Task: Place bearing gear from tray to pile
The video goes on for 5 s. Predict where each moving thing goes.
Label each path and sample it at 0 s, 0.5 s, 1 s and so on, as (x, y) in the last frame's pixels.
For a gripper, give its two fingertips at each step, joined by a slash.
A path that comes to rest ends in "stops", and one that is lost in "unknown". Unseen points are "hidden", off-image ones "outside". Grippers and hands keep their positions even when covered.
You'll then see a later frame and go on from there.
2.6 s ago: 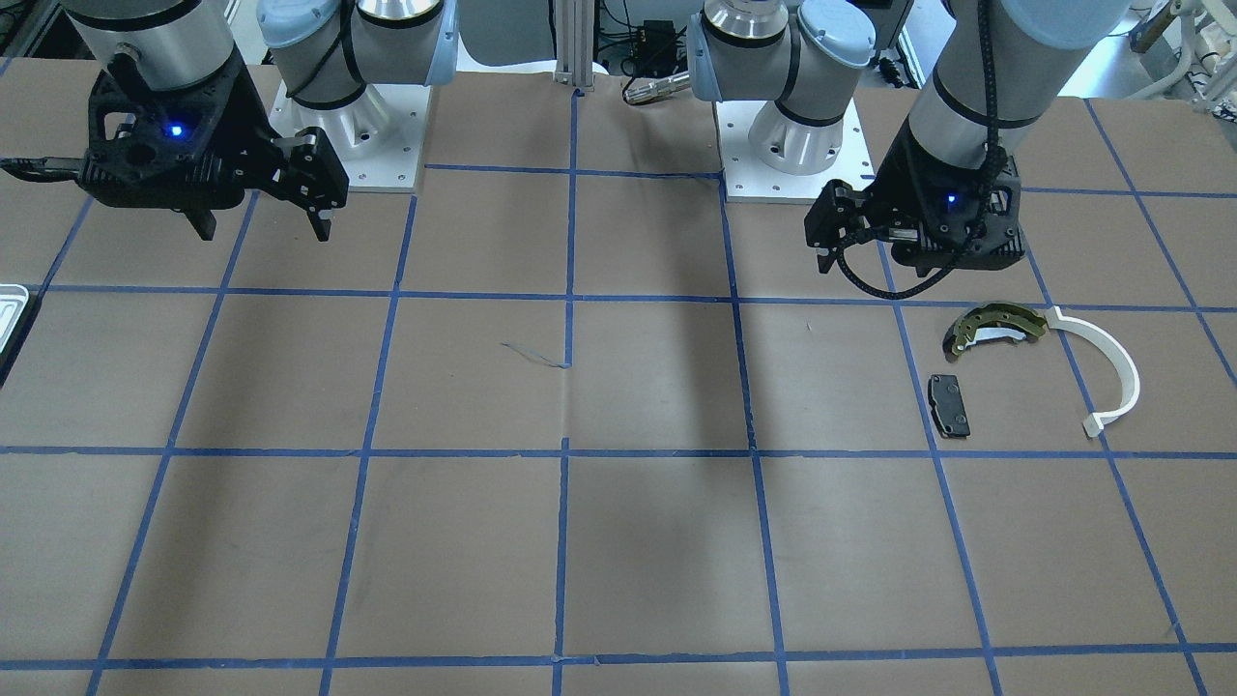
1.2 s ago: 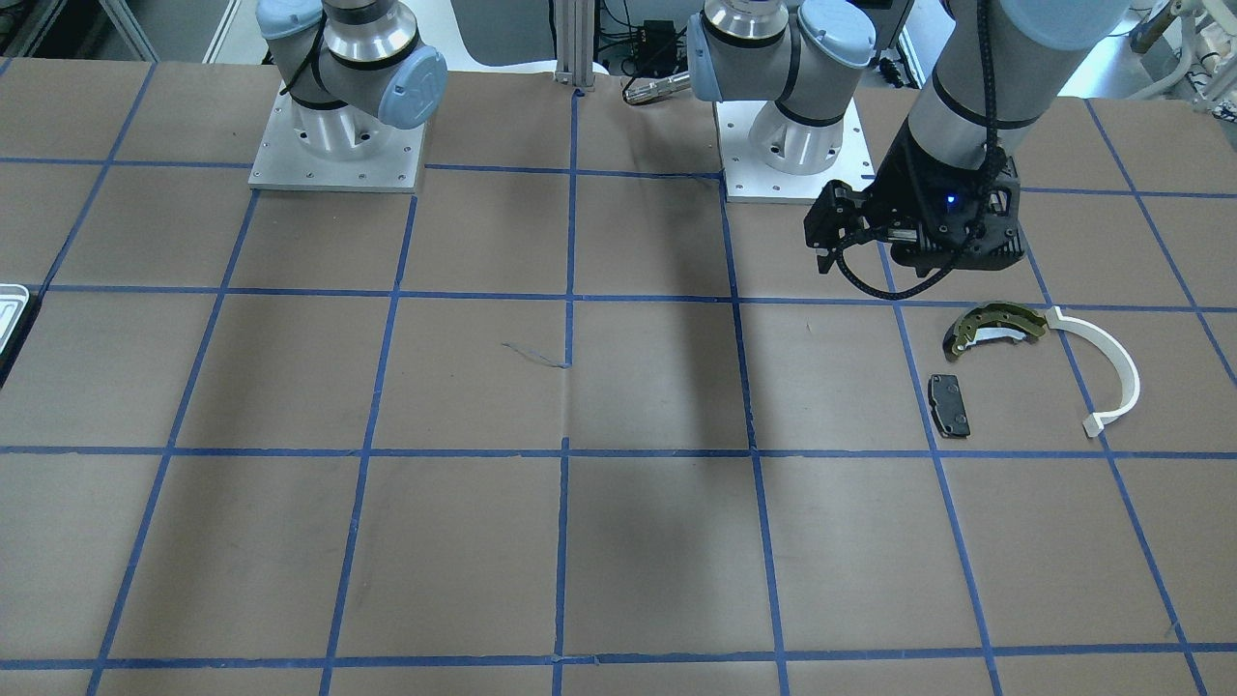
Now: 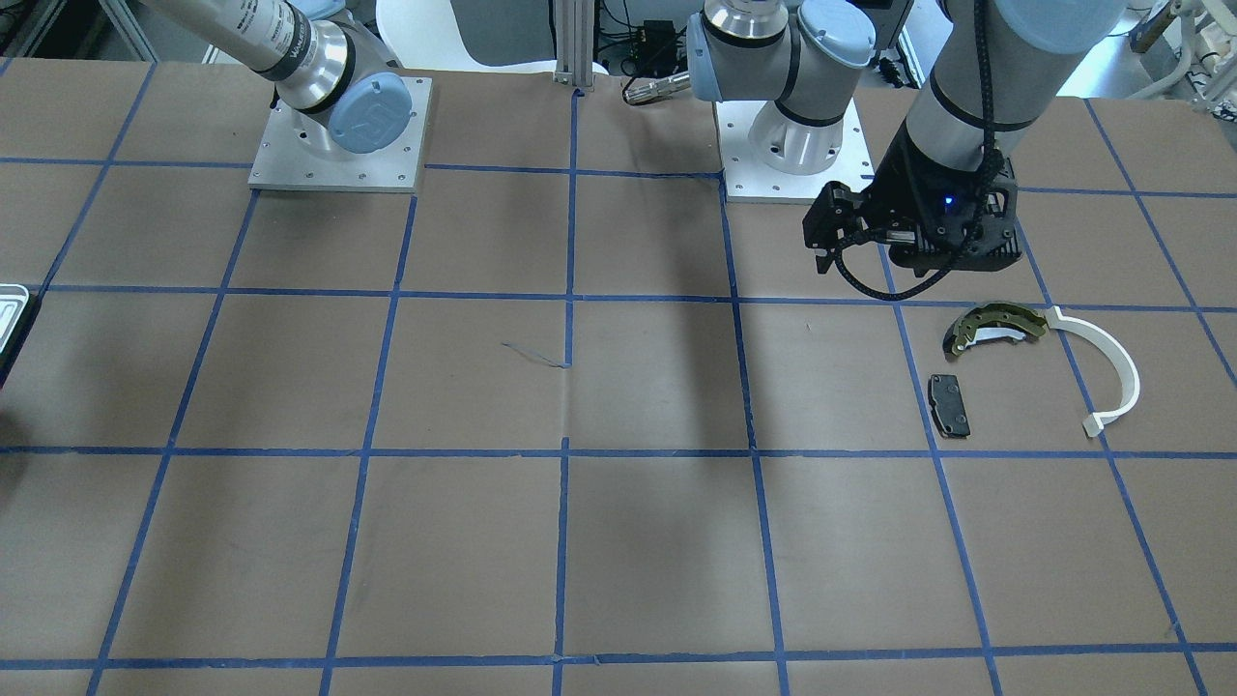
robot's left gripper: (910, 271)/(822, 268) (910, 271)/(822, 268) (910, 272)/(822, 269) (910, 273)/(822, 270) (910, 273)/(822, 270) (910, 273)/(822, 270) (910, 278)/(822, 274) (915, 284)/(827, 282) (912, 308)/(825, 307) (835, 335)/(751, 333) (704, 361)/(627, 356)
robot's right gripper: outside outside outside outside outside (218, 444)/(196, 443) (478, 422)/(459, 423) (586, 407)/(568, 407) (566, 417)/(520, 419) (342, 413)/(254, 438) (118, 372)/(25, 405)

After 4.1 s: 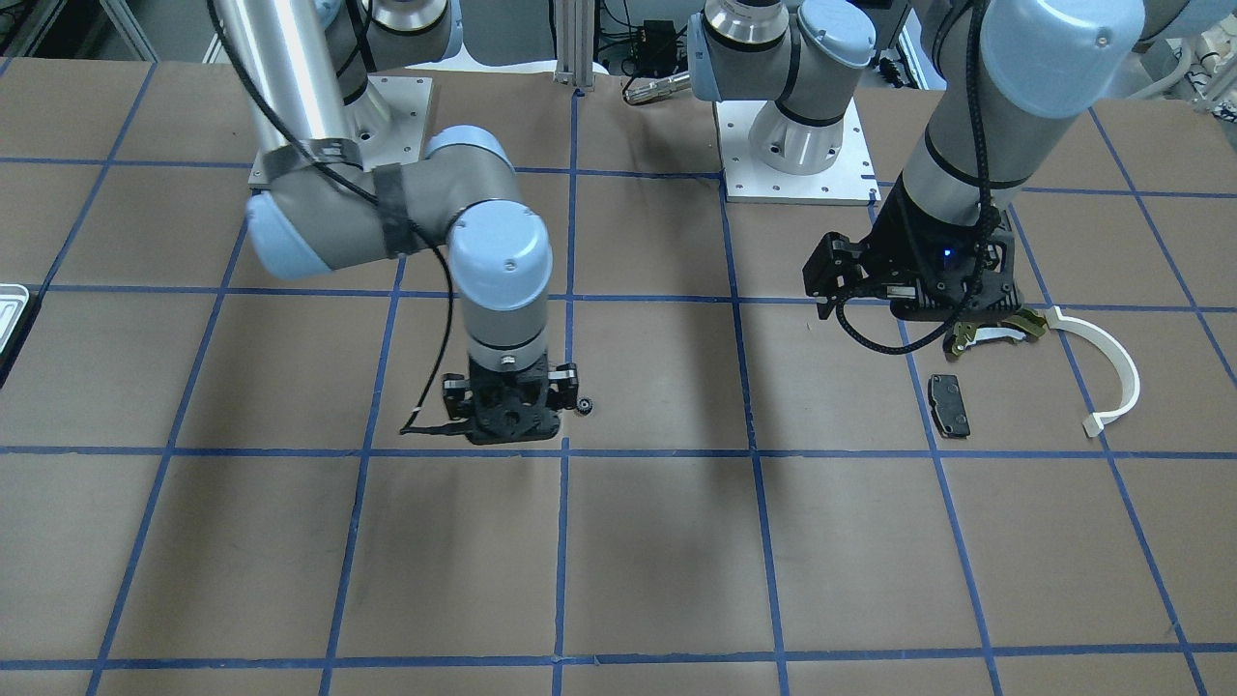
robot's left gripper: (909, 314)/(822, 313) (809, 342)/(725, 339) (687, 366)/(611, 360) (626, 392)/(558, 382) (614, 400)/(554, 389) (600, 403)/(565, 397) (600, 404)/(569, 398) (599, 407)/(582, 404) (694, 430)/(675, 429) (898, 434)/(878, 433) (1026, 422)/(1007, 422)
robot's right gripper: (540, 421)/(483, 427) (296, 407)/(206, 436) (87, 362)/outside outside outside outside outside outside outside outside (105, 378)/(94, 385)

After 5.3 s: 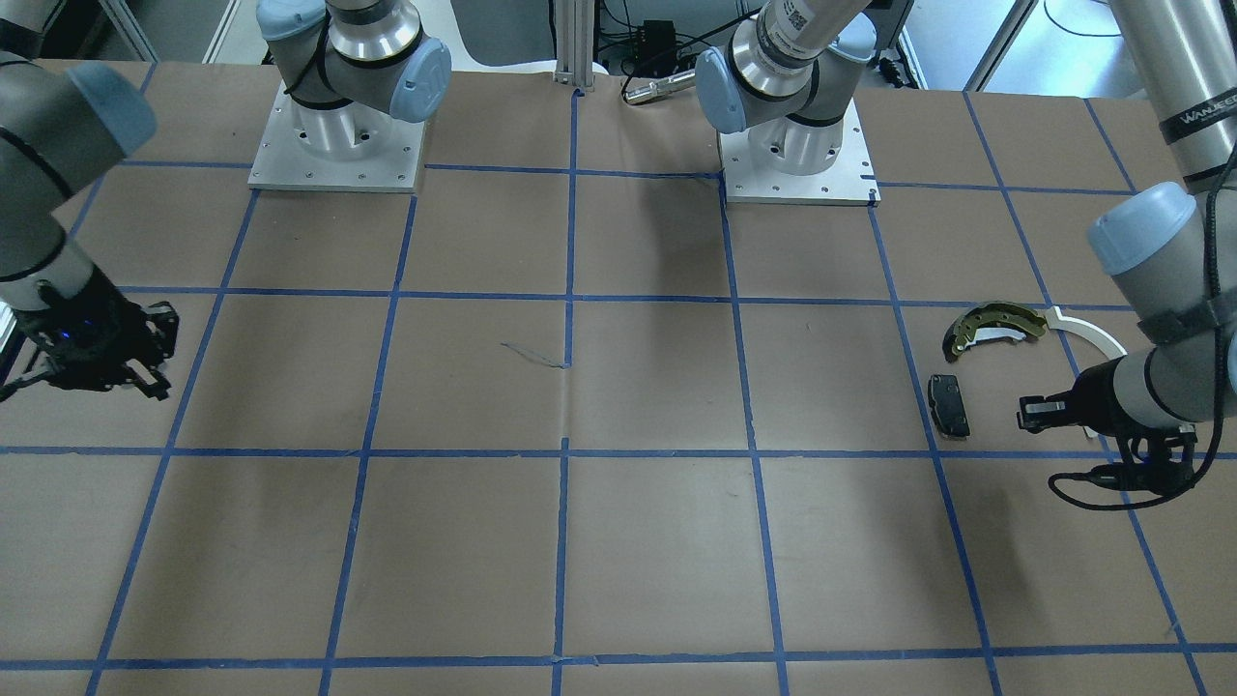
robot's left gripper: (1034, 417)/(1016, 418) (1008, 406)/(992, 406) (1008, 394)/(992, 395) (1004, 394)/(988, 395) (1021, 396)/(980, 398) (1013, 430)/(942, 427) (838, 435)/(762, 429) (709, 406)/(639, 398) (687, 396)/(625, 389) (677, 390)/(633, 386) (677, 387)/(634, 382)
robot's right gripper: (224, 394)/(213, 399) (424, 392)/(413, 396) (591, 377)/(580, 379) (645, 374)/(626, 376) (612, 395)/(537, 399) (453, 365)/(357, 367) (403, 308)/(299, 315) (352, 296)/(251, 296) (329, 293)/(225, 289) (325, 306)/(222, 302) (324, 312)/(220, 307)

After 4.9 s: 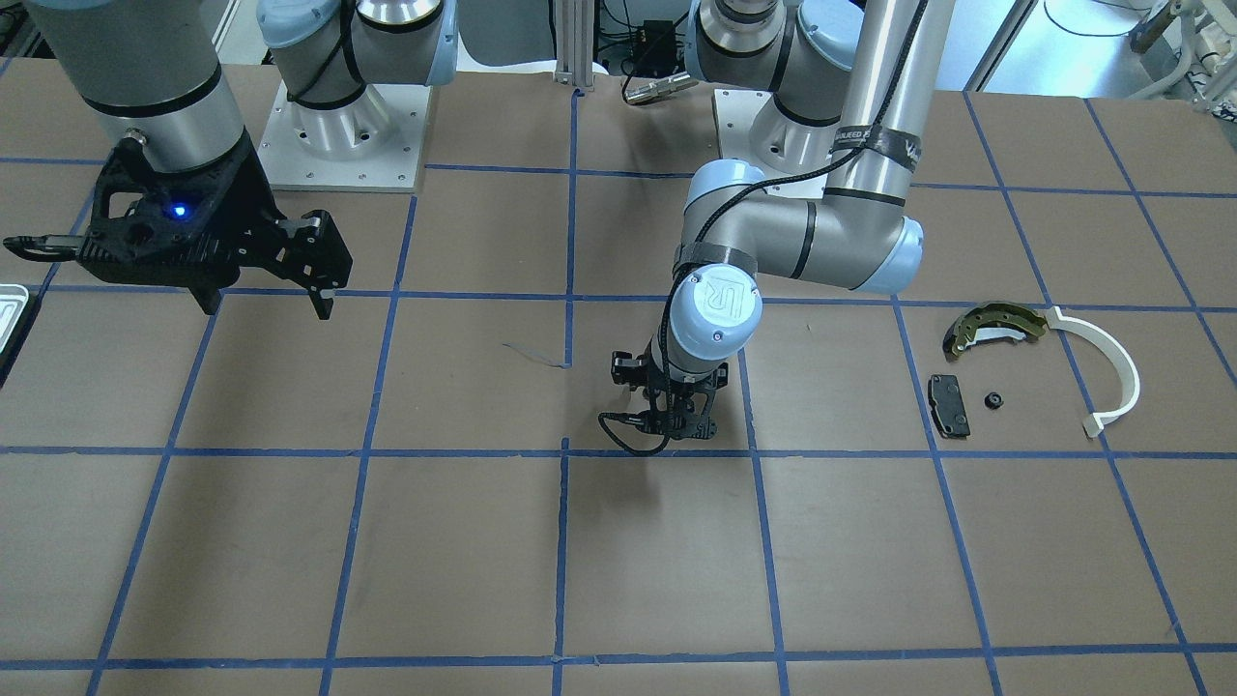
robot's left gripper: (677, 388)/(633, 383) (673, 386)/(636, 382) (665, 389)/(644, 387) (689, 405)/(671, 404) (868, 420)/(849, 420) (1043, 392)/(1025, 393) (1055, 398)/(1039, 398) (1036, 402)/(1020, 401) (1025, 401)/(1009, 400) stops
robot's right gripper: (323, 312)/(219, 307) (325, 312)/(220, 307) (325, 310)/(220, 306) (325, 313)/(220, 309) (324, 314)/(218, 309) (323, 315)/(216, 310) (314, 317)/(205, 312) (312, 320)/(202, 315) (314, 328)/(205, 324) (316, 331)/(207, 327) (317, 337)/(208, 333)

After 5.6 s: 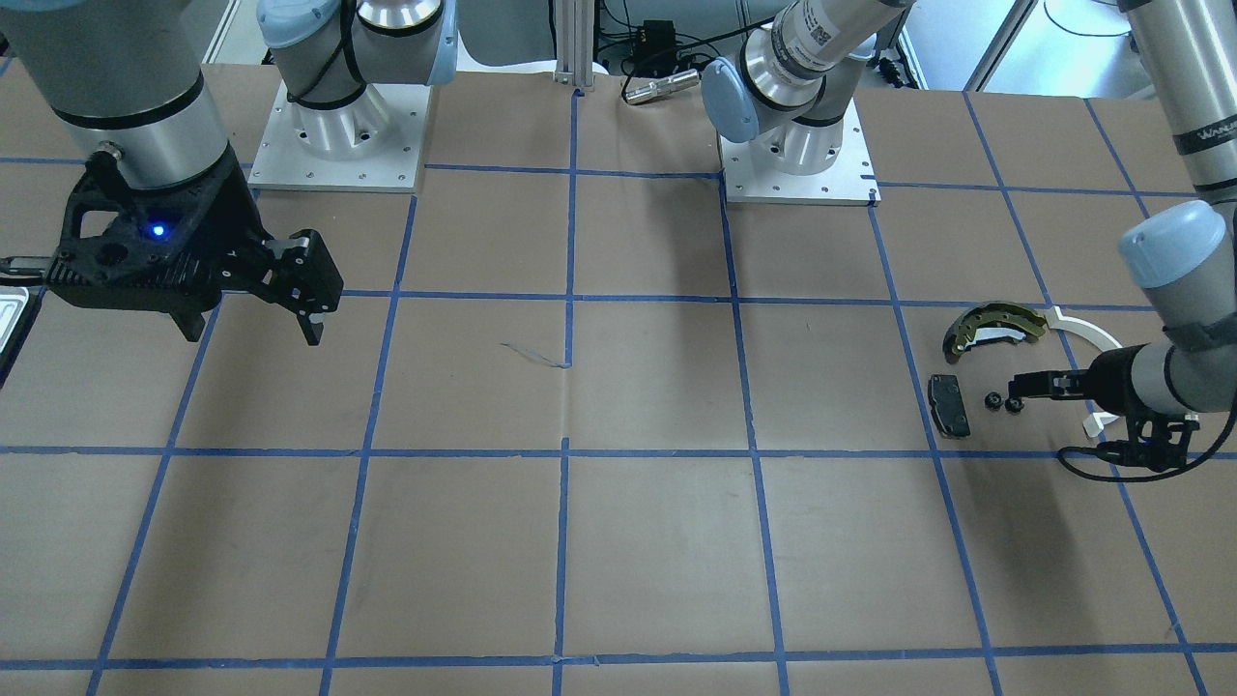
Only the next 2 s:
robot's left gripper: (1072, 391)/(1010, 389) (1113, 392)/(1034, 386) (1024, 352)/(933, 342) (908, 287)/(817, 273) (879, 252)/(793, 241)

